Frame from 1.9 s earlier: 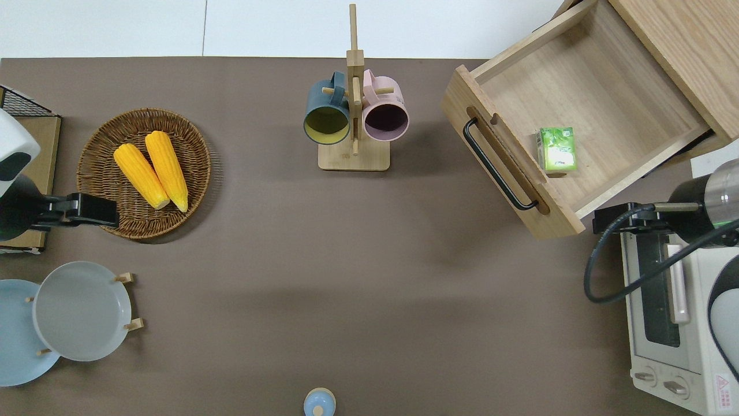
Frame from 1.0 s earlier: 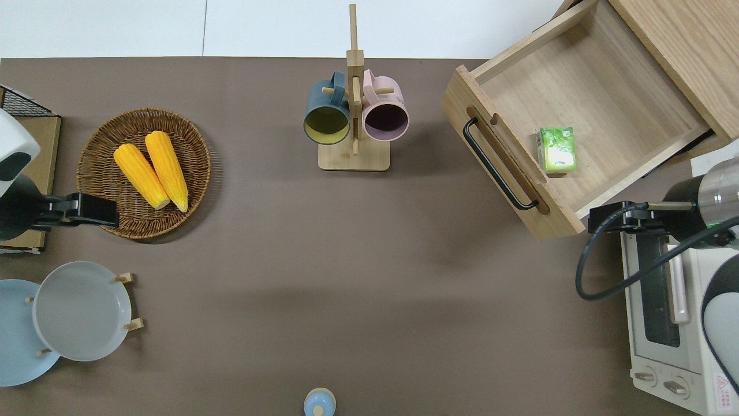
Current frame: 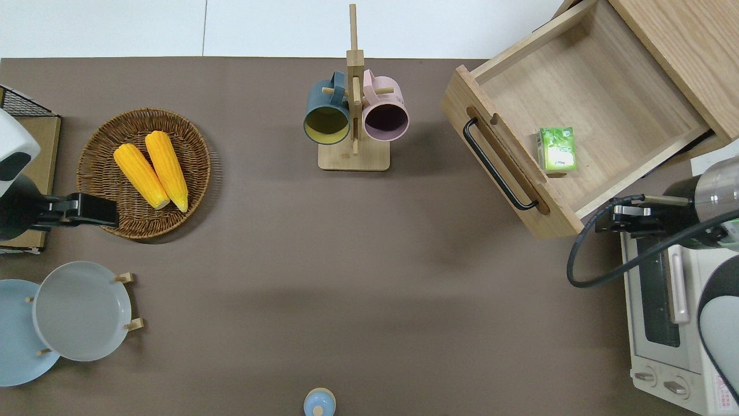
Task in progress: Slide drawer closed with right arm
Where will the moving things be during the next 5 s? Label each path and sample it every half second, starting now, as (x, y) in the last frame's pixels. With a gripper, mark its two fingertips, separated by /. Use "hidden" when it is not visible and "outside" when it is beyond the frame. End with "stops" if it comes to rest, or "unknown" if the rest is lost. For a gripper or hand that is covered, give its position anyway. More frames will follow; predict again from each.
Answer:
robot's right gripper: (635, 231)/(601, 225) (597, 232)/(596, 231) (567, 237)/(567, 237) (519, 244)/(519, 244) (463, 250)/(463, 250) (451, 244)/(451, 244) (444, 239)/(444, 238) (442, 237)/(442, 236) (455, 229)/(455, 228) (467, 222)/(467, 221) (475, 218)/(474, 218)

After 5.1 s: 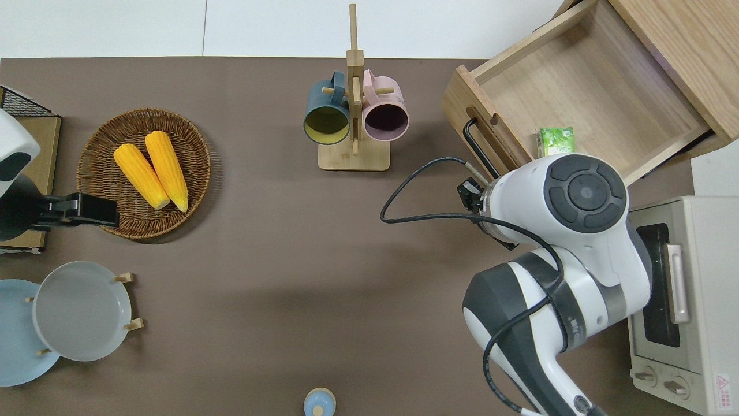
wooden drawer with black handle: (574, 118) (577, 115) (586, 110) (597, 103) (606, 96) (616, 90) (627, 82) (641, 73) (659, 61) (673, 53) (678, 49)
small green carton: (558, 150) (561, 148) (570, 142) (580, 135) hidden hidden hidden hidden hidden hidden hidden
robot's right gripper: (477, 217)/(477, 216) (490, 209)/(490, 209) (502, 203)/(501, 203) (515, 194)/(515, 194) (523, 178)/(523, 177) (528, 165)/(527, 164) (528, 148)/(528, 148) (545, 132)/(545, 132) (567, 122)/(567, 122) (591, 114)/(591, 113) (594, 111)/(594, 110)

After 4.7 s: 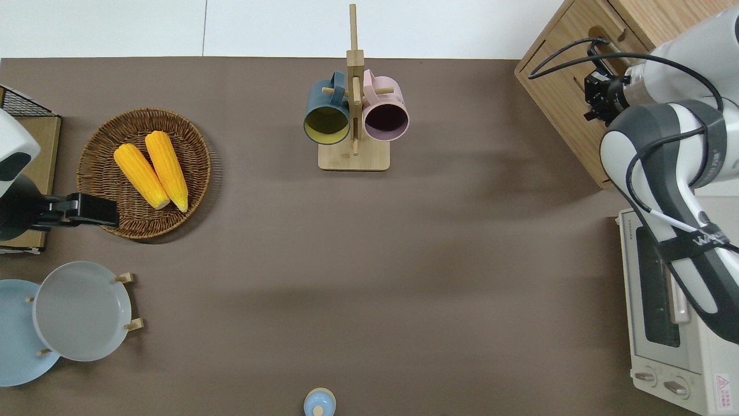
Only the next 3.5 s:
robot's right gripper: (592, 113)/(592, 112) (596, 109)/(596, 109) (596, 108)/(596, 107) (600, 111)/(600, 111) (613, 161)/(589, 154) (651, 200)/(589, 197) (646, 217)/(587, 215) (652, 215)/(590, 213)

